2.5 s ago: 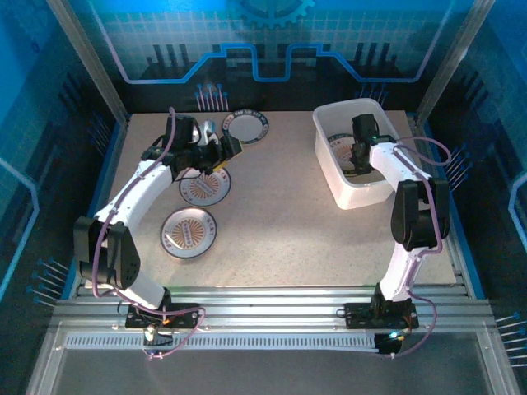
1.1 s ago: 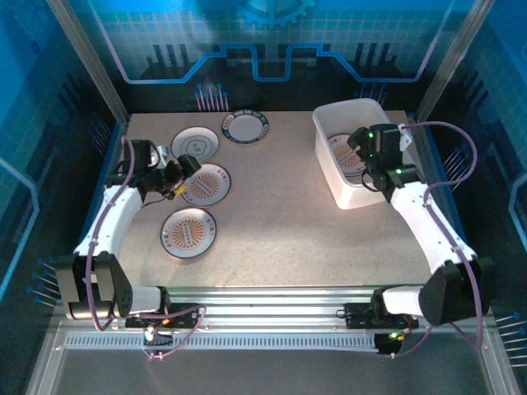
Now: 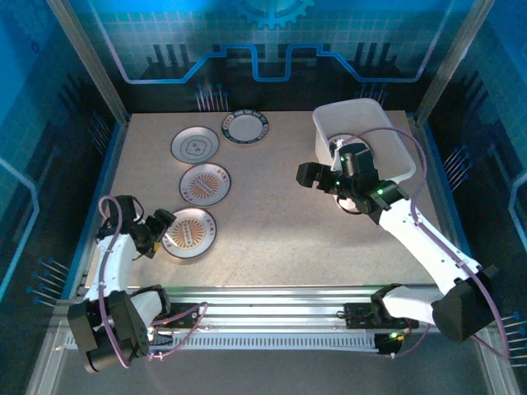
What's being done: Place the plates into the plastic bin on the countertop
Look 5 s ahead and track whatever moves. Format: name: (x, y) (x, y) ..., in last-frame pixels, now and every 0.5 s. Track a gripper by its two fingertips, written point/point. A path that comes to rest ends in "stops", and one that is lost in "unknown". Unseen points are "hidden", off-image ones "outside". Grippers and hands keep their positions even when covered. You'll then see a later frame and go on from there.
orange sunburst plate: (189, 233) (189, 233) (189, 233) (189, 233) (195, 226) (198, 220) (199, 219) (198, 218) (194, 205) (195, 189) (230, 177)
robot's left gripper: (159, 243)/(172, 222) (161, 251)/(174, 230) (163, 251)/(175, 233) (164, 251)/(172, 240) (173, 241)/(177, 237) (176, 234)/(178, 233) (178, 231)/(178, 231) (176, 231)/(177, 230) (173, 219)/(173, 218) (168, 200)/(169, 199) (203, 185)/(203, 185)
robot's right gripper: (300, 172)/(324, 177) (299, 173)/(322, 178) (301, 176)/(323, 181) (303, 177)/(325, 184) (304, 179)/(325, 186) (303, 178)/(324, 185) (303, 178)/(324, 185) (302, 177)/(323, 185) (302, 178)/(323, 185) (300, 181)/(319, 188) (290, 174)/(305, 179)

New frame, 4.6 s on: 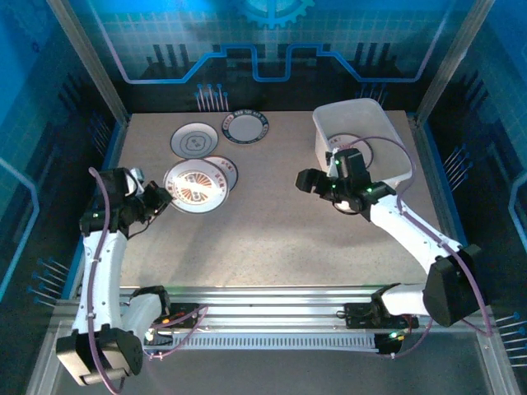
orange sunburst plate: (196, 186) (238, 175) (262, 167) (268, 167) (273, 165) (287, 157) (314, 139) (347, 128) (359, 131) (358, 142) (356, 151)
robot's left gripper: (171, 197)/(171, 197) (211, 180)/(211, 180) (233, 170)/(234, 170) (240, 170)/(240, 170) (239, 173)/(244, 169) (228, 172)/(244, 162) (219, 170)/(239, 159) (229, 159)/(248, 147) (228, 155)/(247, 142) (224, 155)/(243, 142) (222, 163)/(242, 150)
robot's right gripper: (299, 180)/(317, 187) (288, 173)/(301, 177) (287, 173)/(298, 178) (289, 175)/(293, 178) (294, 173)/(295, 174) (308, 169)/(309, 169) (335, 144)/(336, 145) (366, 137)/(366, 138) (371, 144)/(371, 145) (367, 151)/(367, 152) (362, 158)/(362, 159)

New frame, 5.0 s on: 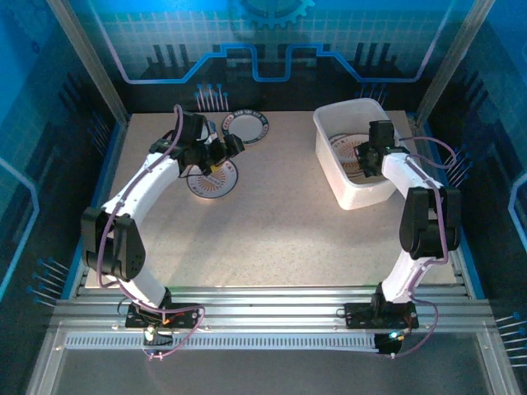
orange sunburst plate: (212, 177) (212, 177) (212, 177) (212, 177) (212, 177) (213, 177) (213, 176) (218, 175) (224, 175) (231, 176) (250, 170)
robot's left gripper: (222, 164)/(242, 150) (215, 167)/(234, 153) (207, 176)/(226, 162) (192, 191)/(210, 174) (195, 199)/(211, 182) (196, 197)/(209, 181) (198, 195)/(209, 181) (202, 190)/(205, 186) (203, 190)/(203, 190) (207, 189)/(207, 189) (227, 179)/(227, 179)
robot's right gripper: (362, 158)/(362, 159) (358, 157)/(362, 169) (357, 149)/(367, 175) (364, 130)/(378, 157) (331, 138)/(353, 155) (320, 147)/(341, 159) (319, 147)/(339, 159) (318, 150)/(337, 162) (318, 156)/(337, 167) (320, 157)/(339, 169) (310, 160)/(327, 169)

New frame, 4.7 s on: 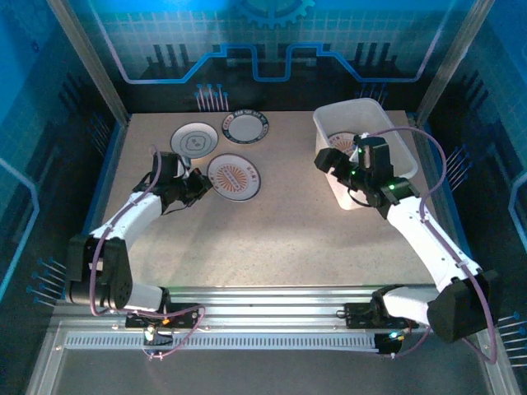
orange sunburst plate: (234, 177) (261, 166) (267, 164) (267, 169) (268, 172) (268, 171) (270, 170) (278, 166) (313, 139) (346, 129) (360, 138)
robot's left gripper: (212, 186)/(212, 186) (234, 172)/(235, 172) (240, 169)/(240, 169) (242, 174)/(242, 174) (243, 175)/(244, 175) (243, 178)/(243, 178) (241, 181)/(245, 178) (237, 182)/(247, 173) (234, 163)/(245, 155) (242, 152)/(254, 143) (243, 150)/(255, 141)
robot's right gripper: (319, 158)/(338, 169) (304, 163)/(319, 171) (300, 175)/(311, 184) (291, 185)/(301, 193) (288, 184)/(294, 191) (292, 182)/(292, 182) (296, 176)/(297, 176) (305, 172)/(306, 173) (332, 143)/(332, 143) (377, 142)/(377, 142) (377, 154)/(377, 155)

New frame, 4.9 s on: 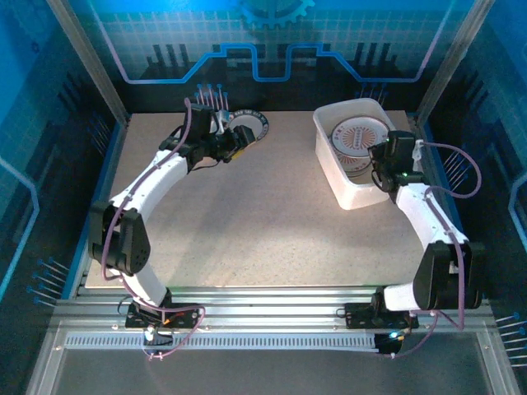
orange sunburst plate: (361, 137) (356, 145) (352, 150) (350, 151) (350, 151) (350, 151) (350, 151) hidden hidden hidden hidden
robot's left gripper: (243, 149)/(255, 140) (237, 150)/(249, 140) (228, 159)/(239, 148) (217, 166)/(228, 155) (214, 167)/(225, 156) (203, 169)/(213, 155) (201, 162)/(210, 146) (201, 158)/(210, 142) (195, 163)/(203, 147) (188, 158)/(195, 142) (189, 156)/(193, 147)
robot's right gripper: (378, 151)/(378, 152) (369, 161)/(369, 162) (364, 161)/(364, 162) (361, 153)/(366, 168) (366, 137)/(377, 163) (362, 132)/(382, 154) (317, 133)/(342, 144) (296, 135)/(320, 142) (291, 135)/(315, 142) stops

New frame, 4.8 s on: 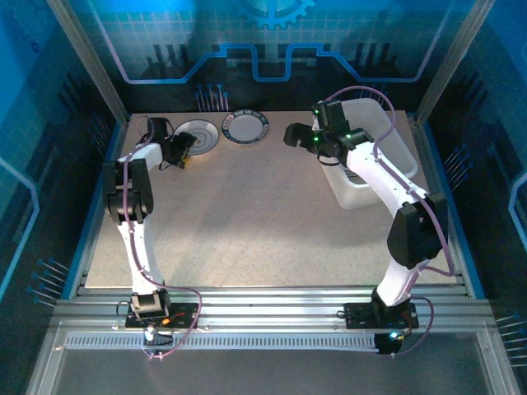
white plate with flower emblem: (196, 137) (209, 130) (222, 123) (235, 116) (269, 122) (284, 123) (318, 117) (341, 124) (357, 134) (357, 139) (352, 148)
robot's left gripper: (188, 159)/(195, 143) (192, 153)/(192, 152) (190, 156)/(190, 155) (217, 137)/(217, 137) (251, 143)/(252, 143) (263, 145)/(263, 145) (275, 138)/(283, 127) (257, 129)/(271, 113) (230, 135)/(244, 117) (233, 138)/(246, 121) (232, 142)/(244, 125)
robot's right gripper: (289, 137)/(313, 144) (290, 139)/(313, 146) (296, 142)/(319, 150) (291, 147)/(311, 156) (293, 145)/(308, 155) (303, 144)/(306, 147) (332, 139)/(332, 140) (372, 141)/(372, 142) (370, 148)/(370, 148) (366, 156)/(366, 156) (360, 147)/(367, 164)

